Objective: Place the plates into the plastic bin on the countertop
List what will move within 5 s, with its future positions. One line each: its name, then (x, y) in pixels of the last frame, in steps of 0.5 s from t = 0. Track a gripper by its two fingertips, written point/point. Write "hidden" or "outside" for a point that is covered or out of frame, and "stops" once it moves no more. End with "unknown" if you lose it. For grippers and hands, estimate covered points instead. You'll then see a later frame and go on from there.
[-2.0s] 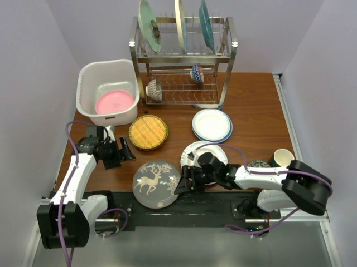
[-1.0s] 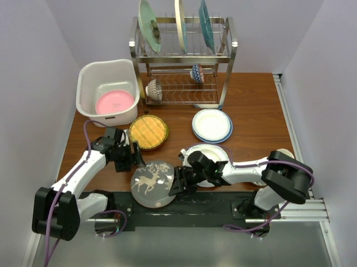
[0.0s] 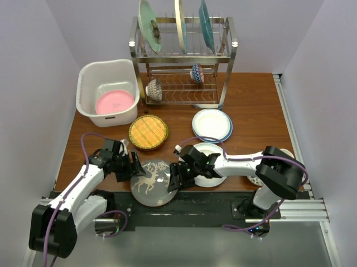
gray deer plate: (155, 183) (157, 181) (159, 180) (160, 181) (161, 181) (162, 180) (160, 181) (158, 176) (157, 166) (156, 156) (153, 145)
robot's left gripper: (133, 179)/(145, 173) (136, 178)/(147, 174) (140, 173)/(150, 170) (142, 179)/(146, 178) (146, 176)/(146, 176) (144, 173)/(144, 173) (142, 173)/(142, 173) (140, 169)/(140, 169) (138, 162)/(138, 162) (136, 149)/(136, 149) (136, 138)/(136, 138)
robot's right gripper: (168, 190)/(177, 189) (170, 189)/(179, 188) (172, 191)/(182, 190) (174, 193)/(184, 191) (177, 195)/(187, 193) (174, 192)/(184, 191) (170, 190)/(181, 188) (167, 185)/(178, 183) stops

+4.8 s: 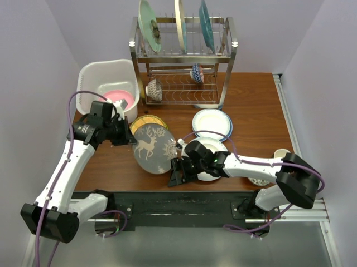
gray deer plate: (155, 149) (149, 138) (143, 126) (131, 114) (119, 103) (111, 93) (107, 86) (109, 90) (112, 95) (114, 99) (113, 101)
robot's left gripper: (137, 141)/(137, 141) (130, 130)/(130, 130) (124, 122)/(124, 122) (115, 112)/(115, 112) (101, 106)/(101, 106) (94, 98)/(94, 98) (91, 91)/(91, 91) (92, 93)/(92, 93) (99, 100)/(99, 100) (99, 102)/(100, 100) (95, 100)/(100, 95)

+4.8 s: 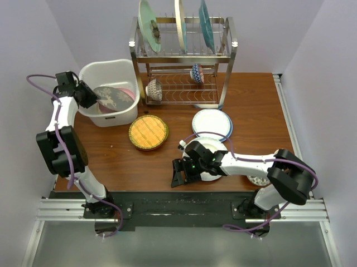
robot's left gripper: (96, 101)/(100, 97) (93, 98)/(100, 91) (90, 86)/(105, 77) (110, 117)/(125, 111) (122, 148)/(134, 140) (127, 152)/(137, 143) (132, 152)/(141, 145) (136, 148)/(142, 143) (140, 147)/(145, 143) stops
robot's right gripper: (172, 186)/(184, 183) (172, 185)/(184, 182) (172, 183)/(184, 180) (176, 182)/(187, 180) (178, 182)/(189, 180) (179, 181)/(190, 180) (179, 178)/(191, 177) stops

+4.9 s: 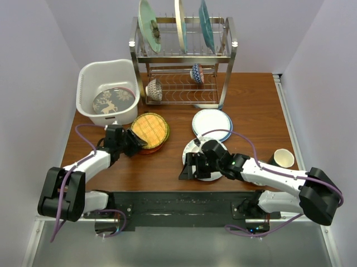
yellow woven plate: (150, 131) (157, 131) (157, 127) (156, 127) (155, 120) (152, 112) (145, 109) (135, 106) (126, 103) (118, 98) (114, 92)
robot's left gripper: (141, 148)/(146, 143) (145, 143)/(145, 143) (145, 138)/(145, 138) (144, 136)/(144, 136) (143, 129)/(143, 129) (141, 118)/(141, 118) (135, 117)/(135, 117) (120, 115)/(120, 115) (113, 112)/(113, 112) (108, 106)/(108, 106) (105, 100)/(105, 100)
robot's right gripper: (179, 177)/(191, 177) (179, 177)/(191, 177) (179, 177)/(191, 177) (179, 177)/(191, 177) (179, 177)/(193, 176) (185, 170)/(201, 167) (194, 168)/(212, 164) (196, 168)/(214, 165) (197, 170)/(215, 166) stops

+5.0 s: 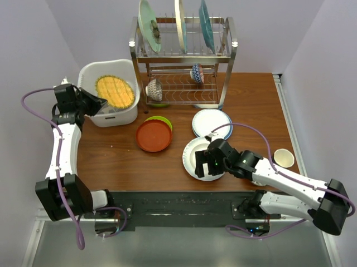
yellow woven plate: (114, 92) (113, 89) (113, 92) (114, 96) (115, 100) stops
robot's left gripper: (105, 101)/(105, 101) (104, 98)/(104, 98) (104, 98)/(104, 98) (106, 102)/(107, 101) (105, 104)/(108, 99) (98, 100)/(105, 88) (92, 91)/(103, 78) (108, 116)/(118, 106) (124, 139)/(134, 130) (133, 154)/(142, 146) (137, 154)/(144, 147)

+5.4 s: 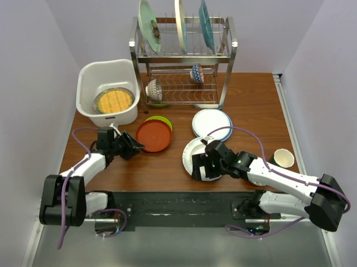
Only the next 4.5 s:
red plate: (153, 136) (154, 137) (153, 134) (152, 127) (149, 118) (141, 108) (129, 101) (120, 96) (112, 93) (110, 87)
robot's left gripper: (139, 151)/(144, 146) (142, 149)/(142, 149) (141, 146)/(141, 146) (138, 138)/(138, 138) (135, 129)/(135, 129) (126, 121)/(126, 121) (114, 113)/(114, 113) (109, 110)/(109, 110) (101, 108)/(101, 108) (101, 103)/(101, 103)

